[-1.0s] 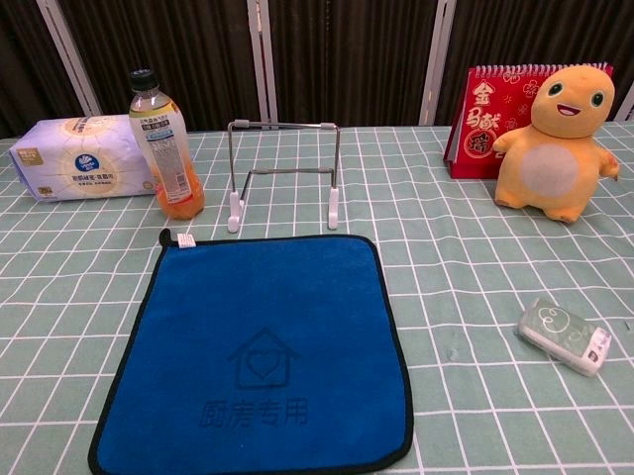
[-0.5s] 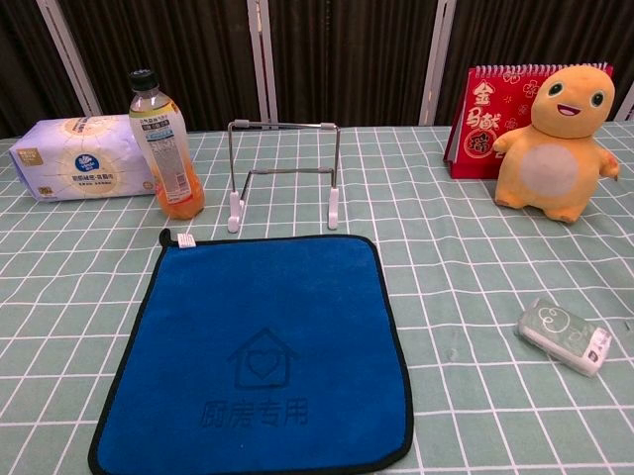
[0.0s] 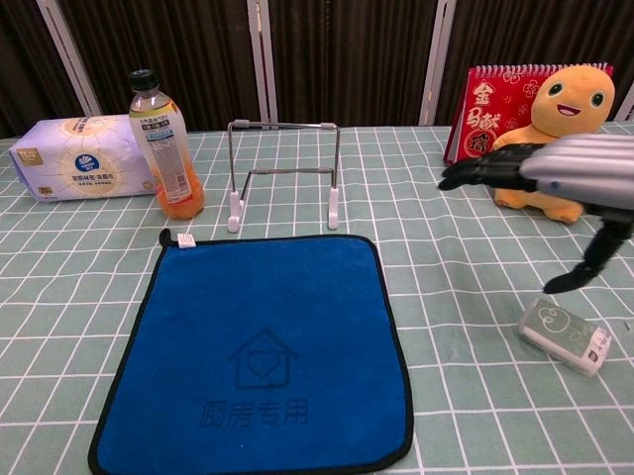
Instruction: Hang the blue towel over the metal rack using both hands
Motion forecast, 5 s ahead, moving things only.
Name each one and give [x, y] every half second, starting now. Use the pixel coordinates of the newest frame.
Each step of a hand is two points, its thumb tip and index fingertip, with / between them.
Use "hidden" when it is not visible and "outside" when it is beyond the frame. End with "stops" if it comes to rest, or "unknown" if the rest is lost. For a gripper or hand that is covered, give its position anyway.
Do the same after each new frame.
left robot hand: outside outside outside outside outside outside outside [87, 318]/[141, 268] [128, 342]/[183, 296] [142, 343]/[195, 301] [157, 326]/[185, 311]
right robot hand: [545, 290]/[439, 187] [454, 319]/[357, 246] [412, 331]/[317, 258] [396, 329]/[306, 257] [367, 312]/[298, 268] [350, 297]/[315, 285] [346, 287]/[329, 291] stops

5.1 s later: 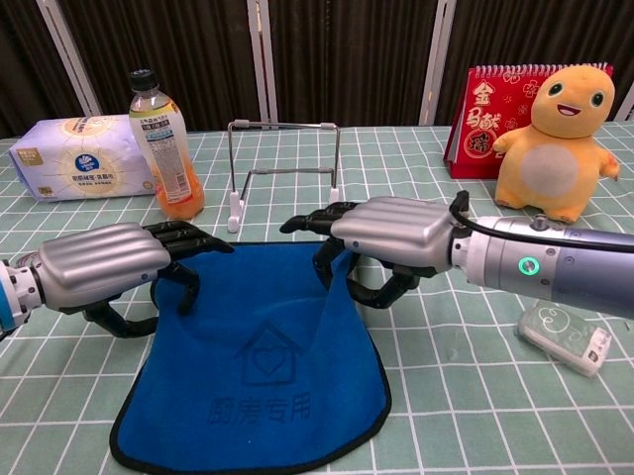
blue towel: [256, 354] [254, 329] [254, 195] [266, 108] [287, 80] [284, 113] [271, 136] [261, 152] [256, 165] [256, 166] [261, 168]
orange drink bottle: [165, 148] [165, 148] hidden [165, 148] [165, 148] [165, 148] [161, 148] [152, 148] [147, 149] [147, 149] [161, 148]
left robot hand: [160, 322]/[182, 314] [150, 281]/[171, 268] [132, 138]/[153, 117] [152, 39]/[174, 19] [183, 12]/[203, 7] [179, 63]/[197, 44] [162, 96]/[177, 75] [152, 108]/[172, 86] [155, 119]/[190, 91] [160, 124]/[184, 27] [132, 88]/[148, 4]
right robot hand: [347, 283]/[328, 288] [340, 251]/[320, 253] [346, 103]/[319, 87] [370, 30]/[345, 4] [384, 24]/[361, 7] [380, 72]/[362, 43] [367, 96]/[347, 69] [357, 112]/[334, 76] [350, 124]/[323, 70] [377, 124]/[337, 38] [453, 114]/[400, 12]

